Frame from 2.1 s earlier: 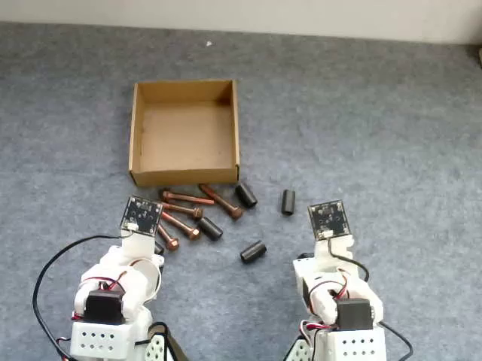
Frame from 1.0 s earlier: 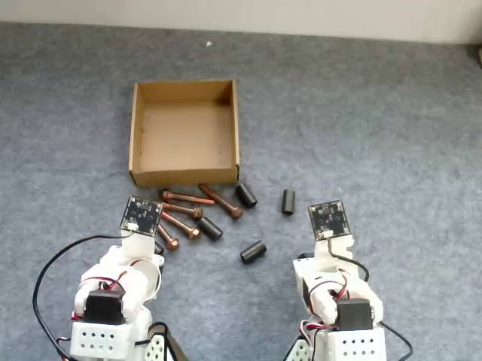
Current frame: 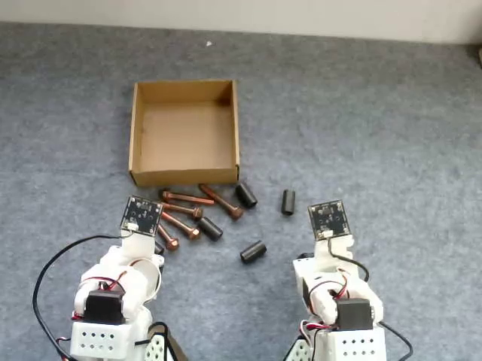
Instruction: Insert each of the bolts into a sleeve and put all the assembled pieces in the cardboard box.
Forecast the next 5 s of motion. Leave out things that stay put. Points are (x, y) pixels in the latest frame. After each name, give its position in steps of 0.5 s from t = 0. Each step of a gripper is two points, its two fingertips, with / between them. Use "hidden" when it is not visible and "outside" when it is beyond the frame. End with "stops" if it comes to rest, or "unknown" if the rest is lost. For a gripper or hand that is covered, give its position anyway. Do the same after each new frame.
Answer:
black sleeve: (288, 202) (288, 202) (288, 202) (288, 202) (288, 202) (288, 202) hidden hidden (291, 211) (298, 212) (302, 211)
left gripper: (143, 256)/(151, 257) (143, 249)/(151, 251) (139, 247)/(146, 249) (133, 246)/(140, 247) (129, 245)/(137, 246) (129, 244)/(136, 245) (129, 243)/(136, 245) (126, 240)/(134, 242) (117, 230)/(127, 232) (122, 214)/(133, 216) (126, 211)/(143, 214)
right gripper: (306, 255)/(313, 254) (305, 252)/(313, 251) (304, 234)/(315, 232) (303, 211)/(318, 209) (293, 199)/(313, 196) (280, 202)/(300, 200) (281, 202)/(296, 200) (282, 200)/(296, 199) (285, 210)/(299, 208) (292, 210)/(306, 209) (296, 209)/(309, 208)

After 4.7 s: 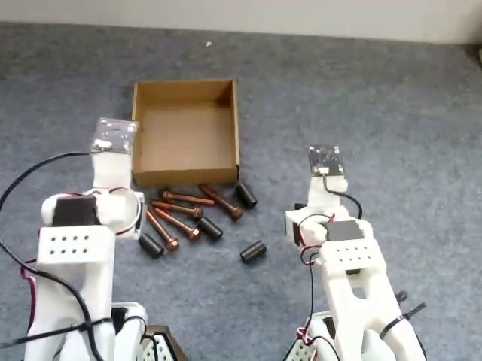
black sleeve: (301, 212) (302, 210) (302, 210) (302, 210) (302, 210) (302, 210) (302, 210) (302, 210) (304, 212) (296, 213) (280, 209)
left gripper: (124, 208)/(136, 209) (126, 214)/(148, 218) (133, 213)/(157, 224) (144, 212)/(158, 233) (154, 217)/(155, 245) (163, 225)/(158, 249) (169, 227)/(165, 241) (177, 222)/(177, 232) (177, 215)/(182, 223) (170, 210)/(179, 217) (168, 190)/(179, 194)
right gripper: (295, 210)/(309, 209) (296, 208)/(309, 207) (296, 208)/(310, 207) (296, 208)/(310, 207) (296, 208)/(310, 207) (296, 208)/(310, 207) (296, 208)/(310, 207) (296, 208)/(310, 207) (297, 209)/(311, 209) (288, 216)/(303, 215) (271, 215)/(288, 214)

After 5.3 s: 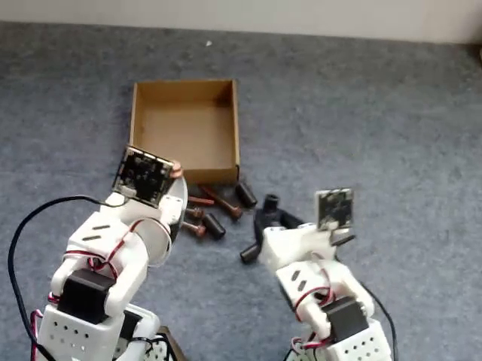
black sleeve: (270, 205) (229, 220) (216, 225) (218, 219) hidden hidden hidden (222, 202) (235, 200) (253, 198) (244, 178)
copper bolt: (175, 175) (195, 157) (210, 157) (216, 160) (215, 164) (213, 168) (217, 174) (220, 182) (234, 189) (253, 193) (245, 174)
left gripper: (169, 172)/(182, 174) (187, 152)/(205, 157) (202, 150)/(220, 156) (207, 153)/(226, 159) (205, 158)/(225, 164) (204, 163)/(224, 168) (207, 171)/(232, 178) (199, 177)/(240, 197) (146, 185)/(192, 193) (95, 210)/(140, 207) (94, 226)/(137, 223)
right gripper: (261, 211)/(279, 210) (219, 230)/(238, 220) (207, 233)/(224, 218) (208, 223)/(225, 203) (209, 221)/(225, 200) (211, 219)/(226, 198) (214, 218)/(229, 196) (216, 215)/(232, 194) (224, 208)/(245, 195) (241, 202)/(262, 198) (232, 182)/(254, 178)

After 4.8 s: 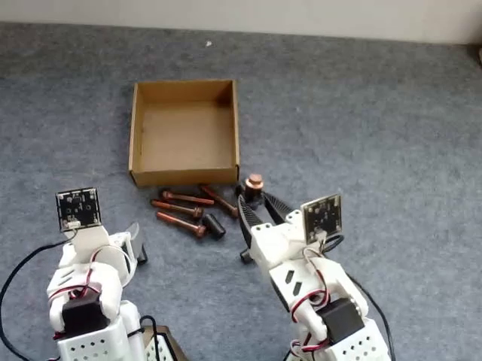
black sleeve: (253, 193) (230, 155) (216, 137) (220, 143) (224, 148) stops
copper bolt: (254, 188) (231, 152) (216, 136) (220, 144) (224, 150) stops
right gripper: (240, 196)/(263, 193) (219, 160)/(240, 157) (206, 143)/(225, 140) (206, 141)/(233, 139) (211, 176)/(242, 171) (210, 216)/(238, 203) (212, 226)/(238, 210) (205, 231)/(229, 214) (204, 234)/(224, 219) (209, 234)/(224, 223) (230, 229)/(243, 221)

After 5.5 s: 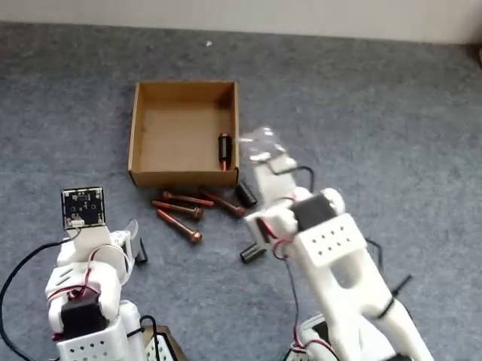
black sleeve: hidden hidden (307, 208) (307, 208) (307, 208) (307, 208) (306, 212) (278, 205) (238, 202) (222, 203) (213, 203)
copper bolt: (181, 226) (181, 226) (181, 226) (181, 226) (182, 225) hidden hidden hidden (175, 147) (187, 149) (196, 151)
left gripper: (94, 221)/(136, 219) (127, 217)/(151, 232) (159, 213)/(166, 245) (180, 210)/(179, 248) (186, 212)/(186, 243) (189, 216)/(189, 233) (187, 204)/(191, 213) (176, 185)/(187, 191) (166, 144)/(186, 145) (178, 144)/(200, 146) (187, 145)/(208, 147)
right gripper: (261, 220)/(274, 214) (278, 213)/(291, 210) (294, 206)/(308, 205) (300, 204)/(315, 204) (300, 204)/(315, 204) (300, 204)/(315, 204) (299, 208)/(313, 208) (268, 207)/(288, 204) (227, 207)/(248, 198) (212, 212)/(230, 195) (203, 215)/(219, 194)

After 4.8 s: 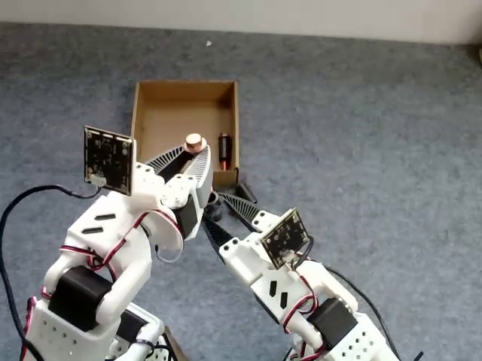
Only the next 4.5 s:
black sleeve: (213, 203) (213, 204) (214, 204) (216, 205) (220, 203) (224, 200) (233, 206) (232, 183) (209, 148) hidden
copper bolt: (195, 150) (197, 152) (201, 162) (208, 175) (213, 174) (219, 180) (233, 200) (231, 178) (208, 146) hidden
left gripper: (186, 144)/(208, 146) (188, 147)/(209, 148) (192, 154)/(214, 158) (198, 168)/(223, 173) (202, 170)/(233, 179) (200, 177)/(233, 192) (145, 189)/(178, 199) (90, 210)/(125, 211) (83, 225)/(118, 225) (81, 226)/(115, 225)
right gripper: (203, 214)/(219, 193) (203, 215)/(219, 194) (206, 216)/(221, 194) (209, 217)/(223, 195) (214, 215)/(229, 193) (219, 211)/(235, 188) (227, 214)/(244, 198) (222, 189)/(241, 179) (200, 155)/(217, 146) (196, 147)/(220, 136)

